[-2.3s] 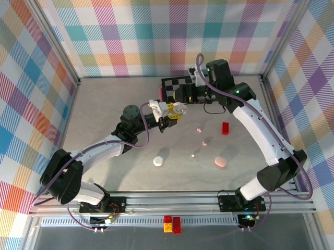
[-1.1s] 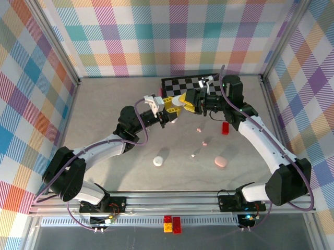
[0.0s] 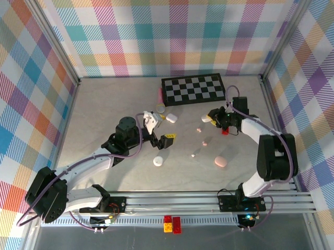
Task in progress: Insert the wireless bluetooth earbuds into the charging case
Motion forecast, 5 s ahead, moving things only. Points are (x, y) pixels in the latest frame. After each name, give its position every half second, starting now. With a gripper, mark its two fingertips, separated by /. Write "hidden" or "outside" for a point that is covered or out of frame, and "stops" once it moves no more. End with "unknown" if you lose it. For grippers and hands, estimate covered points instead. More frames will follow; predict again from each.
white round charging case: (158, 161) (158, 161) (158, 161) (158, 161) (158, 161) (158, 161) (159, 159) hidden hidden (174, 120) hidden
robot's left gripper: (165, 119)/(176, 135) (162, 123)/(173, 137) (161, 122)/(173, 135) (157, 123)/(172, 132) (149, 153)/(168, 151) (150, 162)/(164, 159) (154, 162)/(163, 160) (164, 140)/(172, 137) (170, 125)/(177, 120) (171, 121)/(178, 116) (172, 122)/(179, 116)
robot's right gripper: (207, 116)/(209, 119) (206, 118)/(209, 121) (207, 115)/(214, 122) (212, 117)/(221, 123) (213, 124)/(223, 129) (212, 126)/(222, 132) (212, 127)/(221, 132) (208, 128)/(218, 129) (190, 131)/(198, 125) (177, 129)/(184, 124) (175, 122)/(179, 119)

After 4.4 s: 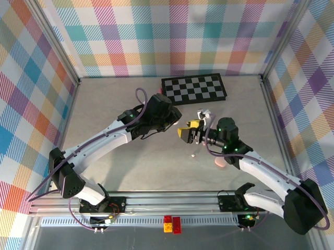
white round charging case: (174, 120) hidden hidden (184, 120) (184, 121) (182, 124) (181, 126) (181, 128) (180, 130) (181, 133) (181, 134)
robot's left gripper: (171, 121)/(178, 115) (172, 122)/(178, 116) (172, 122)/(179, 116) (166, 114)/(182, 107) (176, 117)/(186, 132) (178, 125)/(182, 138) (181, 131)/(182, 138) (181, 131)/(182, 135) (181, 131)/(182, 134) (181, 137)/(181, 140) (180, 135)/(180, 138)
robot's right gripper: (178, 130)/(186, 124) (175, 124)/(180, 120) (176, 121)/(177, 120) (182, 123)/(183, 122) (188, 124)/(189, 123) (186, 127)/(186, 125) (186, 129)/(186, 127) (186, 130)/(186, 128) (186, 130)/(186, 128) (184, 124)/(187, 116) (192, 117)/(200, 111)

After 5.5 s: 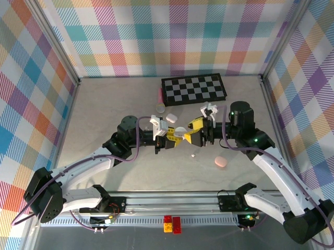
white round charging case: (181, 133) (181, 134) (181, 134) (179, 132) (176, 130) (170, 127) (165, 124) (164, 124) (163, 124) (153, 121) (145, 118)
robot's left gripper: (181, 135)/(181, 138) (181, 137)/(182, 140) (182, 137)/(182, 140) (182, 135)/(182, 138) (176, 131)/(177, 134) (168, 127)/(168, 130) (167, 127)/(168, 129) (166, 127)/(167, 129) (166, 127)/(166, 130) (154, 123)/(155, 125) (146, 121)/(148, 123)
robot's right gripper: (185, 135)/(189, 126) (185, 127)/(189, 121) (186, 131)/(190, 122) (182, 128)/(187, 122) (188, 130)/(193, 122) (192, 133)/(200, 133) (189, 147)/(199, 147) (187, 149)/(196, 150) (187, 157)/(196, 157) (188, 151)/(197, 149) (190, 155)/(196, 152)

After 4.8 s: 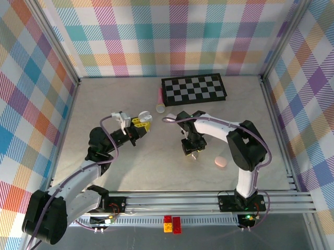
white round charging case: (145, 117) (144, 118) (145, 118) (146, 118) (158, 120) (177, 122) (183, 122) (183, 121) (179, 119) (168, 114) (137, 102)
white earbud: (194, 156) (194, 157) (194, 157) (195, 154) hidden hidden hidden hidden hidden hidden (148, 129)
robot's left gripper: (147, 120)/(149, 122) (146, 121)/(148, 123) (147, 121)/(148, 123) (148, 122)/(149, 124) (159, 123)/(161, 126) (178, 126)/(179, 128) (185, 126)/(186, 128) (185, 124)/(186, 127) (185, 124)/(186, 127) (177, 119)/(179, 122) (140, 105)/(142, 106)
robot's right gripper: (189, 154)/(197, 151) (190, 156)/(196, 154) (191, 156)/(195, 155) (192, 155)/(195, 154) (186, 135)/(189, 134) (186, 122)/(189, 122) (186, 118)/(188, 118) (185, 118)/(187, 118) (183, 119)/(188, 119) (183, 118)/(192, 117) (171, 123)/(180, 122)

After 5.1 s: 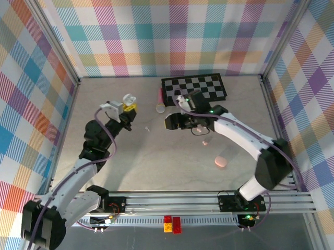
white round charging case: (129, 99) (115, 109) (117, 111) (119, 113) (121, 115) (124, 116) (125, 116) (125, 116) (126, 116) (135, 118) (156, 124)
white earbud: (148, 129) (148, 129) (152, 132) (156, 135) (162, 139) (176, 151) (182, 157) (181, 158) (181, 159) (181, 158) hidden
robot's left gripper: (132, 103)/(134, 104) (119, 111)/(121, 113) (121, 117)/(123, 118) (121, 118)/(124, 119) (124, 118)/(126, 120) (127, 119)/(130, 121) (127, 119)/(130, 120) (127, 119)/(130, 120) (127, 119)/(130, 120) (132, 120)/(135, 121) (158, 131)/(159, 133)
robot's right gripper: (166, 125)/(175, 124) (150, 126)/(156, 125) (147, 128)/(151, 127) (147, 129)/(149, 129) (164, 141)/(166, 140) (180, 156)/(183, 155) (177, 153)/(182, 152) (178, 156)/(182, 154) (179, 157)/(182, 156) (180, 149)/(183, 148) (184, 124)/(186, 123)

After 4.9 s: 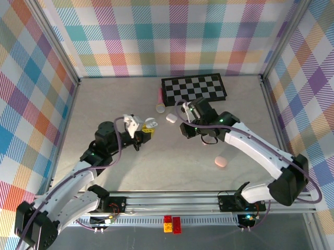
white round charging case: (151, 123) (177, 128) (182, 127) (182, 127) (181, 127) (181, 128) (182, 127) (180, 130) (179, 133) stops
robot's left gripper: (152, 127)/(154, 129) (178, 132)/(179, 134) (184, 131)/(185, 133) (184, 131)/(185, 134) (183, 132)/(184, 135) (184, 132)/(184, 135) (183, 131)/(184, 134) (181, 132)/(181, 135) (179, 135)/(180, 138) (177, 132)/(178, 135) (178, 137)/(178, 139)
robot's right gripper: (183, 129)/(185, 128) (187, 120)/(190, 119) (185, 125)/(187, 124) (183, 125)/(185, 123) (183, 126)/(185, 125) (182, 128)/(185, 125) (182, 129)/(185, 125) (183, 119)/(194, 115) (181, 124)/(192, 121) (183, 129)/(192, 124) (182, 139)/(186, 131)

